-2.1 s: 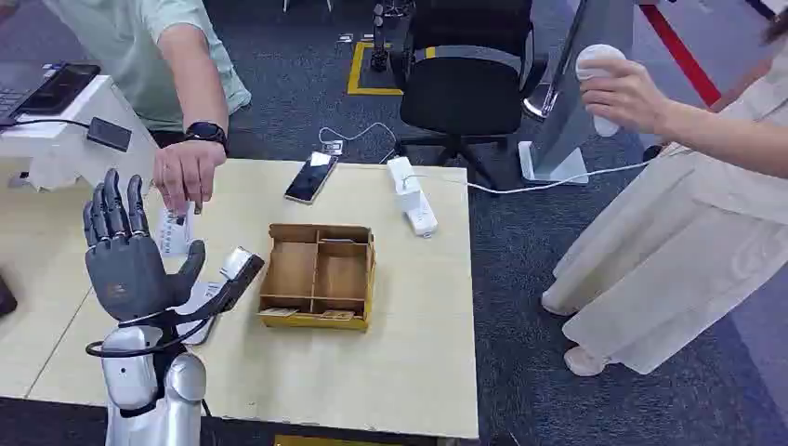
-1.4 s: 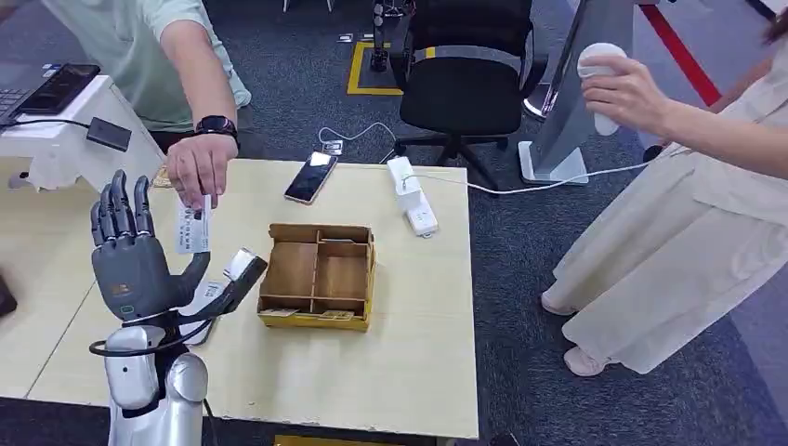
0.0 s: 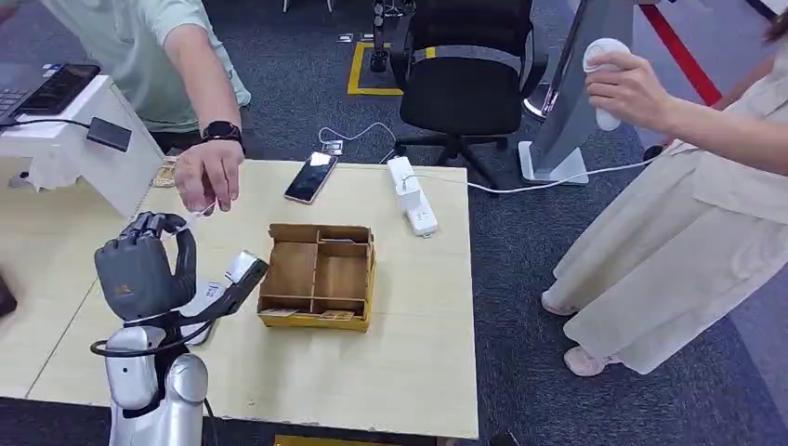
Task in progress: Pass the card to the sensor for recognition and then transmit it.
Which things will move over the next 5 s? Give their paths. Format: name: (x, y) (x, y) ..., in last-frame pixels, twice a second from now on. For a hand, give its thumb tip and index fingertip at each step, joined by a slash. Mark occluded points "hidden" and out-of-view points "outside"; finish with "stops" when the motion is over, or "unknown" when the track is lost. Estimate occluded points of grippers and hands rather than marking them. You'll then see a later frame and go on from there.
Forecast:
white printed card: (192, 219) (192, 223) (207, 237) (199, 267) (184, 277) (183, 289) (182, 305) stops
white handheld controller: (606, 81) (601, 96) (585, 130) (577, 148) (571, 165) (569, 183) (565, 189) (560, 189) (554, 188) (549, 187) (545, 194)
five-fingered robot hand: (186, 230)/(181, 223) (188, 230)/(184, 223) (199, 243)/(194, 235) (191, 272)/(182, 262) (175, 284)/(167, 273) (171, 297)/(164, 286) (171, 311)/(165, 301) (171, 313)/(165, 303) (170, 310)/(164, 301) (170, 308)/(164, 300) (166, 312)/(158, 303)
human hand with wristwatch on the left: (201, 207)/(208, 212) (210, 195)/(217, 199) stops
human hand on the right: (603, 52)/(587, 60) (593, 70)/(578, 80) (583, 103)/(558, 124) (577, 122)/(550, 146) (568, 142)/(545, 166) (563, 163)/(543, 187) (557, 170)/(539, 193) (550, 171)/(534, 194) (544, 171)/(529, 194) (538, 170)/(524, 194) (534, 176)/(522, 201)

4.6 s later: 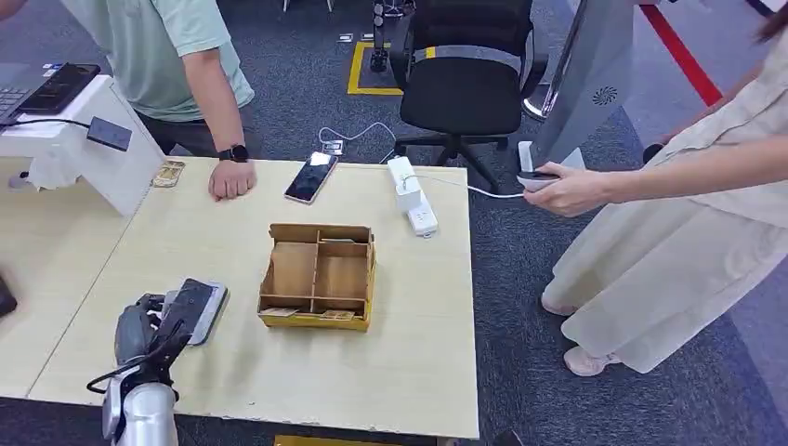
white printed card: (186, 301) (178, 304) (173, 306) (175, 305) (178, 288) (175, 251) (179, 247) (163, 221) (156, 206) (173, 201) (177, 190)
white handheld controller: (548, 187) (545, 196) (543, 199) (547, 183) (554, 155) (563, 139) (549, 90) (538, 61) (544, 52) (553, 51) (575, 64)
five-fingered robot hand: (170, 308)/(164, 299) (165, 313)/(157, 304) (165, 318)/(156, 308) (172, 318)/(163, 308) (174, 301)/(166, 291) (174, 264)/(164, 254) (176, 259)/(167, 249) (161, 232)/(151, 223) (156, 218)/(146, 209) (174, 214)/(161, 204) (199, 210)/(131, 165)
human hand with wristwatch on the left: (211, 193)/(218, 198) (211, 193)/(218, 198) (211, 193)/(218, 198) (211, 193)/(218, 198) (211, 193)/(218, 198) (211, 191)/(218, 196) (186, 176)/(208, 186) (166, 178)/(192, 188) (167, 180)/(178, 194) (186, 174)/(193, 190) (194, 172)/(199, 181)
human hand on the right: (537, 170)/(523, 193) (533, 178)/(522, 203) (533, 180)/(521, 206) (540, 160)/(525, 186) (552, 130)/(531, 153) (566, 115)/(538, 136) (559, 61)/(527, 80) (548, 33)/(515, 50) (556, 25)/(522, 41) (560, 20)/(528, 29) (580, 31)/(553, 37)

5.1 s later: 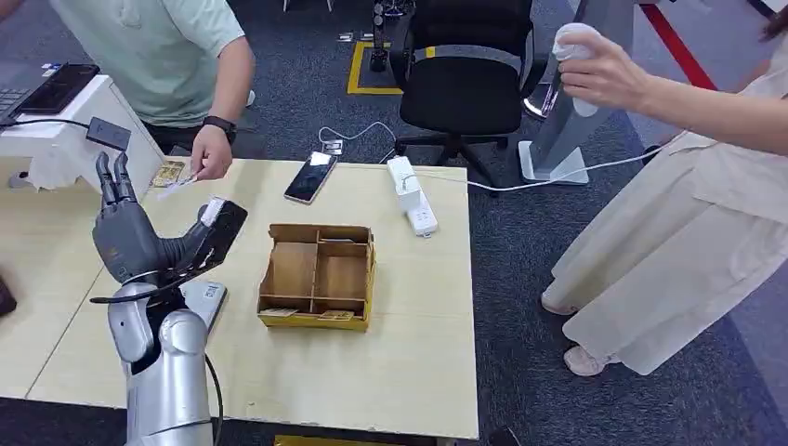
white printed card: (177, 187) (170, 172) (171, 168) (177, 171) (183, 174) stops
white handheld controller: (580, 68) (612, 101) (628, 123) (633, 136) (638, 149) (629, 137) (620, 124) (618, 116) (610, 110) (602, 107) (598, 106)
five-fingered robot hand: (204, 209)/(122, 155) (185, 231)/(105, 170) (190, 257)/(122, 193) (210, 288)/(162, 222) (230, 318)/(202, 250) (241, 333)/(231, 267) (252, 349)/(259, 284) (255, 350)/(267, 285) (259, 346)/(267, 279) (265, 340)/(272, 271) (270, 332)/(278, 264)
human hand with wristwatch on the left: (195, 171)/(199, 179) (181, 154)/(187, 164) (178, 171)/(191, 184) (182, 212)/(206, 228) (186, 253)/(220, 272) (186, 244)/(214, 260) (187, 235)/(207, 249) (202, 209)/(218, 222) (212, 195)/(227, 206) stops
human hand on the right: (585, 33)/(559, 39) (616, 67)/(592, 74) (630, 88)/(607, 96) (632, 101)/(610, 110) (634, 115)/(613, 124) (625, 102)/(606, 113) (617, 89)/(600, 102) (614, 79)/(598, 91) (607, 74)/(592, 86) (600, 74)/(585, 86) (597, 76)/(581, 87)

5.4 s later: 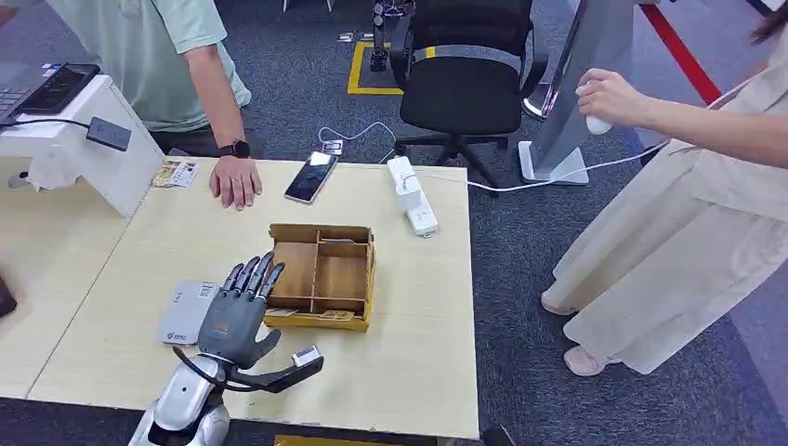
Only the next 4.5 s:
yellow patterned card: (278, 313) (278, 313) (278, 313) (278, 312) (277, 307) (263, 280) (246, 249) (229, 217) (199, 175) (195, 159)
white handheld controller: (596, 103) (597, 101) (601, 105) (601, 99) (600, 67) (589, 44) (577, 24) (564, 4) (558, 1) (552, 4)
five-fingered robot hand: (277, 331)/(282, 264) (282, 331)/(286, 264) (281, 317)/(286, 288) (284, 314)/(292, 303) (283, 310)/(290, 299) (269, 284)/(274, 272) (251, 251)/(254, 240) (233, 219)/(234, 207) (207, 175)/(199, 164) (199, 159)/(183, 146)
human hand with wristwatch on the left: (213, 195)/(227, 206) (213, 195)/(227, 206) (213, 195)/(227, 206) (213, 195)/(227, 206) (213, 195)/(227, 206) (208, 180)/(222, 193) (202, 161)/(216, 178) (196, 142)/(211, 163) (191, 143)/(213, 168) (199, 139)/(211, 161)
human hand on the right: (595, 73)/(579, 84) (596, 69)/(581, 83) (598, 75)/(585, 87) (601, 68)/(586, 81) (602, 29)/(585, 42) outside outside outside outside (552, 0)/(536, 4)

